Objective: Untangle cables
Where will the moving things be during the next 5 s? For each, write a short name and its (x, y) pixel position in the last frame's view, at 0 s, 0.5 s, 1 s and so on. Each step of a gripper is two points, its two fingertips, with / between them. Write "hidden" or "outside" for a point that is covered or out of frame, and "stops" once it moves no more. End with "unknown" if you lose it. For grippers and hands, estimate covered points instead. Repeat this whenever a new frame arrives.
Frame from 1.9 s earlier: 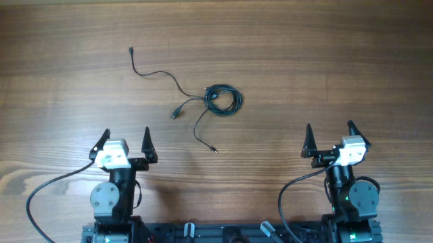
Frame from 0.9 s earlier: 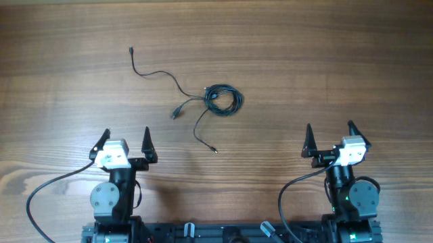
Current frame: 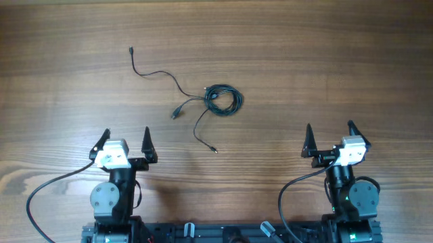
robot's left gripper: (109, 130)/(146, 128) (109, 130)/(146, 128) (109, 130)/(146, 128) (109, 130)/(146, 128) (109, 130)/(146, 128) (110, 130)/(146, 128) (93, 119)/(137, 120) (109, 120)/(143, 121) (118, 125)/(148, 124) (120, 131)/(149, 127) (118, 131)/(148, 126)

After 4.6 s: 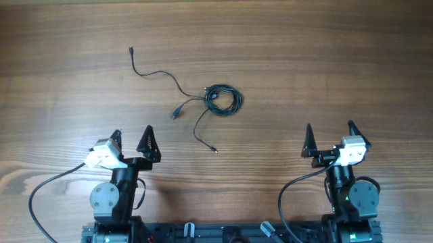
robot's left gripper: (119, 131)/(149, 126) (118, 131)/(148, 126) (118, 131)/(148, 126) (118, 131)/(148, 126) (118, 131)/(148, 126) (118, 131)/(148, 126) (118, 131)/(148, 126) (111, 119)/(144, 121) (87, 119)/(127, 122) (110, 76)/(148, 72) (146, 95)/(163, 86)

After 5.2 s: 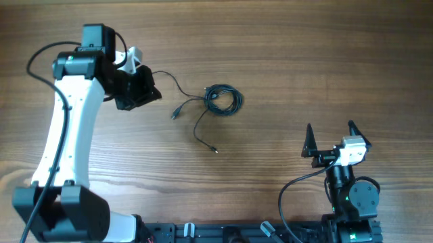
robot's left gripper: (161, 96)/(161, 96) (175, 98)/(195, 90) (182, 94)/(195, 89) (193, 91)/(196, 89) (193, 99)/(207, 92) (198, 104)/(210, 98) (205, 106)/(209, 104) (196, 104)/(196, 104) (190, 92)/(201, 90) (198, 95)/(210, 93) (206, 97)/(206, 97)
robot's right gripper: (309, 125)/(348, 122) (309, 125)/(348, 122) (309, 125)/(348, 122) (309, 125)/(348, 122) (309, 125)/(348, 122) (309, 125)/(348, 122) (309, 125)/(348, 122) (309, 125)/(348, 122) (309, 125)/(347, 122) (292, 133)/(319, 125) (295, 125)/(324, 112)

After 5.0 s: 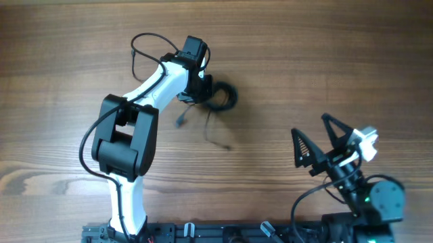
tangled black cable bundle: (210, 100) (209, 99) (208, 97) (208, 94) (208, 93) (209, 92) (213, 94) (225, 99) (238, 103) stops
robot's left gripper: (205, 97)/(206, 97) (201, 97)/(201, 97) (210, 95)/(210, 95) (205, 89)/(205, 89) (208, 88)/(208, 88) (208, 88)/(208, 88) (213, 89)/(213, 89) (208, 90)/(211, 88) (218, 96)/(220, 102) (230, 107)/(231, 114) (234, 110)/(234, 111)
robot's right gripper: (295, 127)/(323, 113) (281, 102)/(309, 104) (248, 97)/(259, 104) (234, 98)/(241, 102) (218, 99)/(220, 99) (218, 94)/(224, 96) (216, 94)/(219, 95) (229, 96)/(229, 97) (236, 94)/(236, 94) stops

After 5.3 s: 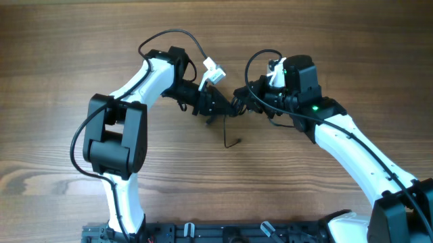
tangled black cable bundle: (239, 103) (231, 101) (222, 99) (214, 97) (214, 97) (214, 96) (214, 95) (216, 97) (219, 100) stops
robot's left gripper: (233, 109)/(233, 109) (214, 98)/(214, 98) (212, 97)/(212, 97) (212, 97)/(212, 97) (211, 97)/(211, 97) (211, 96)/(211, 96) (211, 96)/(211, 96) (212, 97)/(212, 97) (218, 100)/(218, 100) stops
robot's right gripper: (235, 93)/(235, 94) (233, 87)/(242, 94) (233, 97)/(239, 98) (221, 100)/(227, 100) (216, 104)/(225, 102) (211, 101)/(221, 97) (213, 99)/(223, 95) (235, 98)/(243, 95) (219, 105)/(228, 100) (221, 103)/(230, 98) (231, 104)/(238, 100)

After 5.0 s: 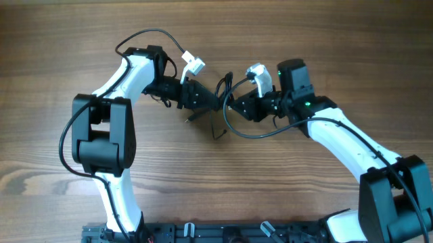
tangled black cable bundle: (219, 99) (219, 99) (216, 99) (214, 99) (212, 99) (225, 95) (230, 93) stops
robot's left gripper: (218, 100)/(218, 100) (218, 100)/(218, 100) (218, 100)/(218, 100) (215, 99)/(215, 99) (217, 99)/(217, 99) (216, 94)/(216, 94) (216, 93)/(216, 93) (215, 93)/(215, 93) (205, 94)/(205, 94) (210, 99)/(210, 99) (213, 99)/(213, 99)
robot's right gripper: (231, 104)/(238, 100) (227, 103)/(234, 97) (222, 100)/(230, 95) (215, 96)/(223, 90) (215, 95)/(215, 95) (255, 78)/(255, 78) (268, 70)/(268, 70) (289, 67)/(289, 67) (304, 86)/(304, 86) (272, 89)/(282, 93) (253, 102)/(263, 108)

